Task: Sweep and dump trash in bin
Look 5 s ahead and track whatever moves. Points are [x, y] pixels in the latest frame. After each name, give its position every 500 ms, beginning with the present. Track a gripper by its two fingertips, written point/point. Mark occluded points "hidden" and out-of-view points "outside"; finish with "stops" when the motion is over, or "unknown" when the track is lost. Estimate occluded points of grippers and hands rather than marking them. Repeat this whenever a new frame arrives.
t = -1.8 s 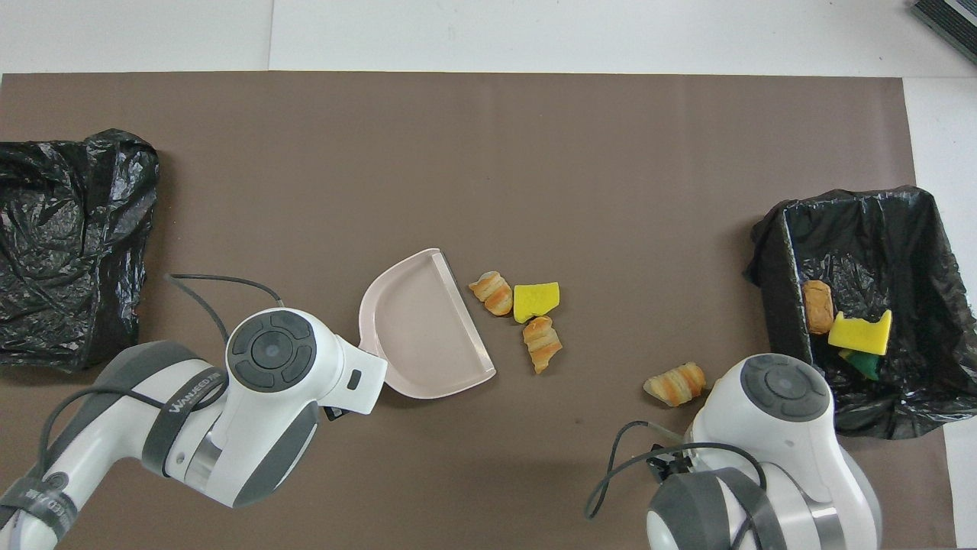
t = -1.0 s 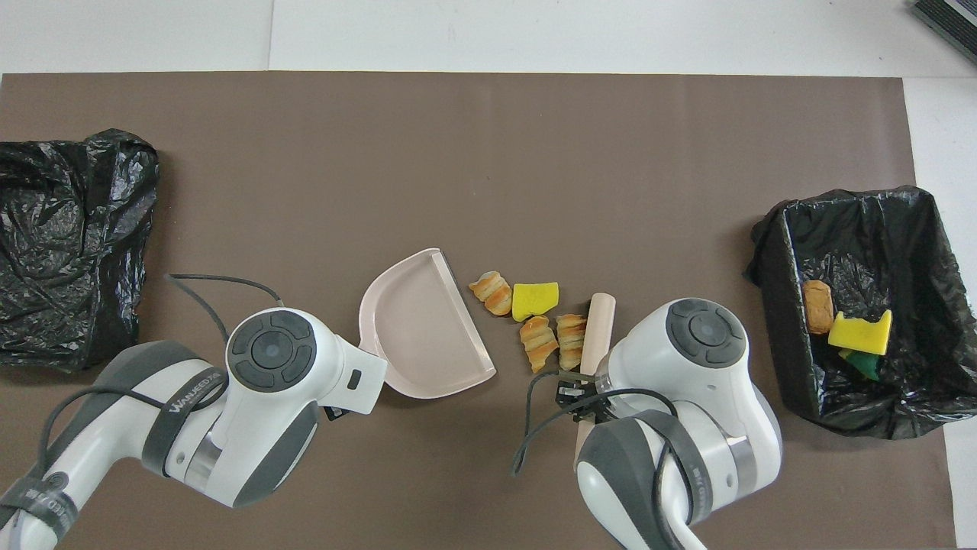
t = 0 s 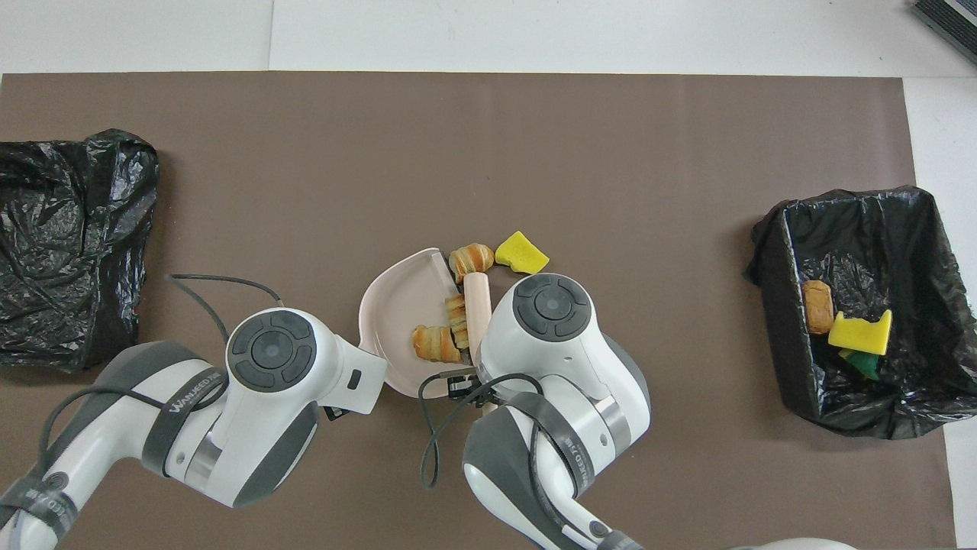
pink dustpan: [415, 330] [415, 329] [415, 327] [413, 324] [408, 318] [408, 318] [400, 313] [398, 313] [404, 312] [405, 304] [388, 300]
beige hand brush: [481, 357] [519, 326] [578, 277] [542, 288] [480, 322] [500, 289] [491, 270] [474, 308] [517, 307] [577, 299] [539, 280]
small striped croissant: [470, 261] [470, 261] [470, 261] [458, 253] [435, 247] [435, 244] [436, 244] [428, 279] [429, 286] [427, 275] [409, 272]
striped croissant: [437, 344] [407, 356] [406, 355] [406, 350] [408, 345] [408, 345] [405, 339] [408, 344] [409, 343] [406, 333] [392, 332]
long striped croissant: [459, 319] [442, 331] [440, 330] [439, 326] [435, 319] [435, 319] [430, 312] [435, 323] [441, 326] [440, 318] [424, 314]
yellow and green sponge piece: [521, 254] [521, 254] [521, 254] [490, 256] [414, 273] [414, 267] [418, 252] [405, 291] [413, 270] [437, 226] [435, 225]
robot's right gripper: [497, 396]/[482, 398] [535, 372]/[518, 374] [602, 308]/[587, 314] [555, 316]/[542, 324] [505, 352]/[493, 361] [528, 319]/[515, 329] [518, 285]/[506, 295] [510, 326]/[500, 337] [544, 331]/[533, 342] [610, 331]/[597, 340] [569, 314]/[556, 323]

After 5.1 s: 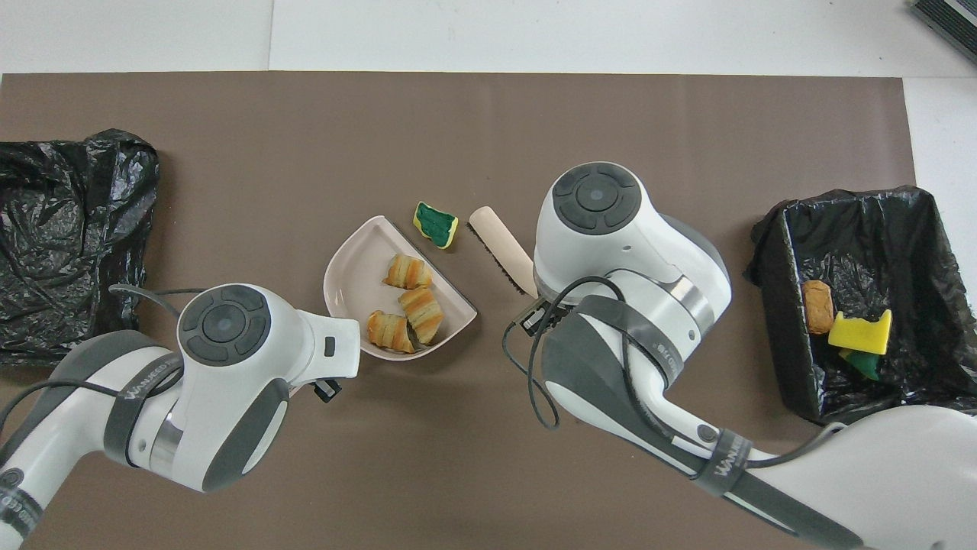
pink dustpan: [385, 299] [377, 295] [377, 295] [374, 305] [370, 315] [369, 318] [369, 318] [369, 319] [374, 321] [378, 319] [352, 313]
beige hand brush: [533, 277] [516, 272] [506, 260] [488, 294] [487, 301] [490, 271] [471, 287] [456, 331] [490, 363] [528, 382] hidden
small striped croissant: [406, 272] [399, 265] [398, 264] [397, 275] [396, 285] [395, 287] [395, 287] [371, 304] [360, 303] [363, 299] [340, 292]
striped croissant: [389, 332] [386, 326] [386, 325] [384, 335] [381, 345] [380, 348] [380, 348] [379, 351] [372, 349] [375, 345] [344, 342]
long striped croissant: [421, 313] [415, 304] [415, 304] [413, 314] [410, 324] [409, 327] [409, 327] [408, 331] [413, 347] [426, 336] [396, 338]
yellow and green sponge piece: [435, 225] [434, 225] [425, 215] [413, 228] [409, 238] [410, 240] [405, 241] [385, 264] [389, 273] [397, 270] [375, 266]
robot's left gripper: [319, 369]/[305, 355] [317, 368]/[303, 355] [318, 368]/[303, 355] [315, 378]/[301, 365] [312, 387]/[298, 375] [312, 390]/[297, 377] [312, 390]/[298, 378] [312, 392]/[298, 379] [314, 394]/[299, 381] [316, 389]/[302, 375] [276, 382]/[264, 367]
robot's right gripper: [564, 309]/[551, 319] [544, 294]/[533, 304] [529, 284]/[517, 292] [508, 332]/[496, 341] [508, 344]/[495, 353] [519, 293]/[506, 302] [498, 312]/[486, 321] [486, 355]/[475, 366] [525, 391]/[514, 402] [557, 408]/[542, 417] [534, 444]/[516, 447]

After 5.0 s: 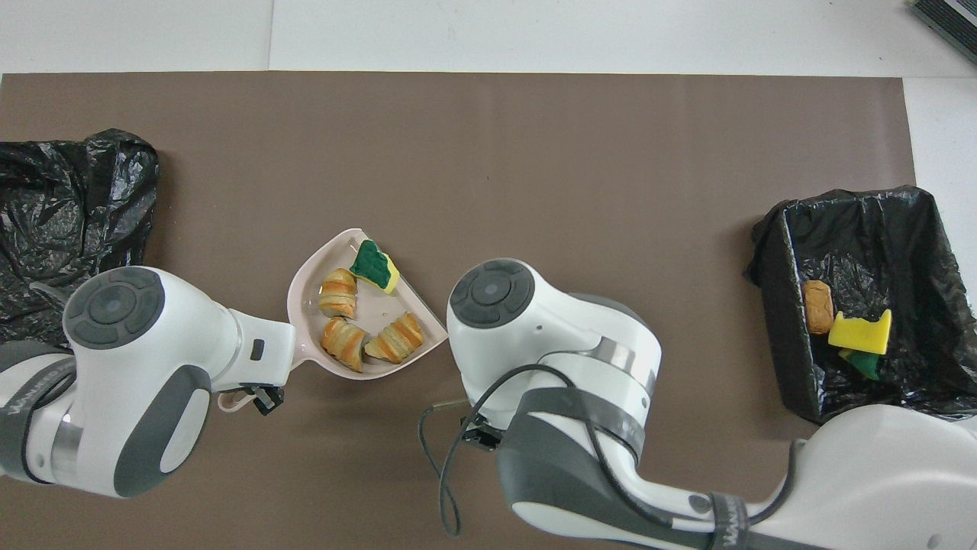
pink dustpan: [351, 313] [231, 303] [82, 297] [22, 285] [0, 265] [0, 229] hidden hidden hidden [30, 166] [156, 138]
beige hand brush: hidden [476, 452] [435, 469] stops
small striped croissant: [339, 292] [228, 279] [92, 267] [43, 257] hidden hidden [70, 242] [78, 245] stops
striped croissant: [344, 342] [222, 333] [72, 324] [15, 313] hidden hidden [13, 245] [48, 236] [56, 234] [56, 234] hidden
long striped croissant: [395, 338] [274, 339] [118, 345] [59, 339] hidden hidden [22, 287] [59, 286] [67, 286] stops
yellow and green sponge piece: [374, 266] [272, 257] [142, 259] [67, 251] [5, 237] [31, 212] [63, 211] [79, 208] stops
robot's left gripper: [274, 382]/[261, 367] [121, 367]/[113, 347] outside outside outside outside outside outside outside outside [110, 241]/[83, 232]
robot's right gripper: [531, 445]/[514, 448] [489, 484]/[472, 484] [447, 509]/[430, 511] [442, 504]/[426, 506] [479, 469]/[422, 477] [512, 434]/[447, 450] [522, 408]/[455, 428] [549, 371]/[481, 400] [617, 326]/[552, 360] [681, 285]/[617, 320] [741, 259]/[675, 291]

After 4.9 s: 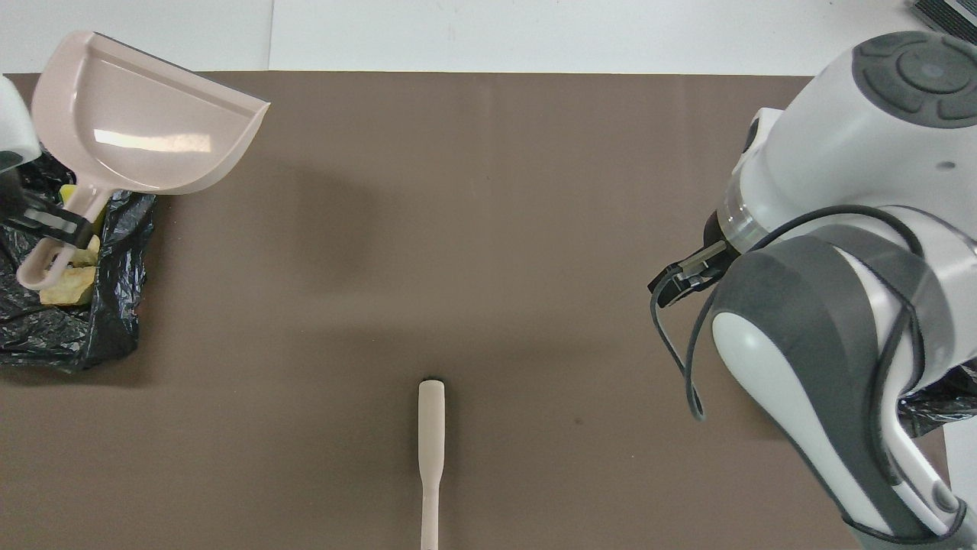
pink dustpan: [134, 134] [286, 161] [399, 190] [446, 208] [458, 221] stops
robot's left gripper: [78, 237]/[51, 227] [278, 252]/[253, 249] [405, 282]/[384, 281] [442, 290]/[423, 288] [452, 299]/[433, 297] [461, 298]/[438, 298] [449, 277]/[392, 280] [337, 263]/[275, 262] [233, 283]/[163, 274] [144, 310]/[62, 300] [98, 316]/[7, 307]
robot's right gripper: [733, 261]/[668, 295] [787, 228]/[717, 257] [863, 212]/[787, 231] [890, 228]/[812, 237] [915, 245]/[835, 251] stops

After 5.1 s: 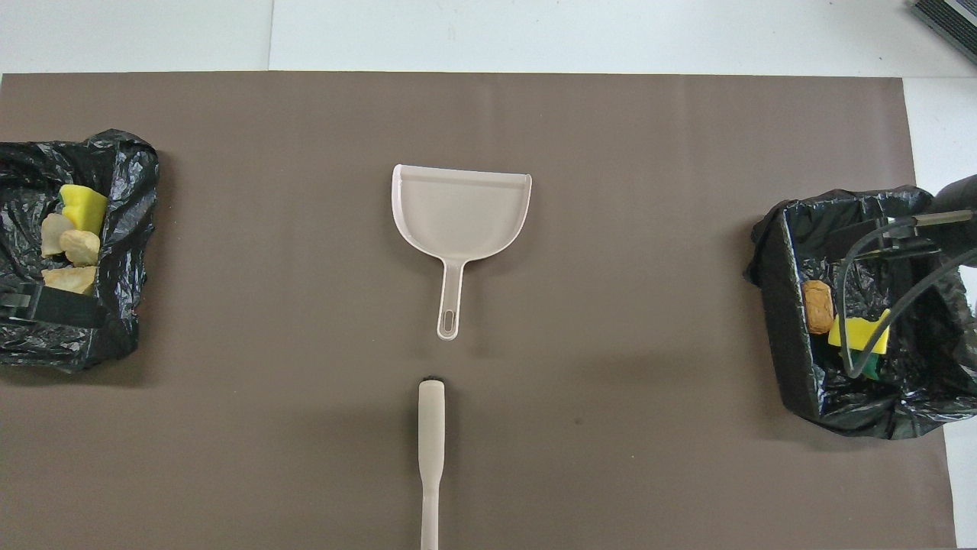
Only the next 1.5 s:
robot's left gripper: [96, 316]/[5, 307] [84, 314]/outside [64, 309]/outside [62, 309]/outside

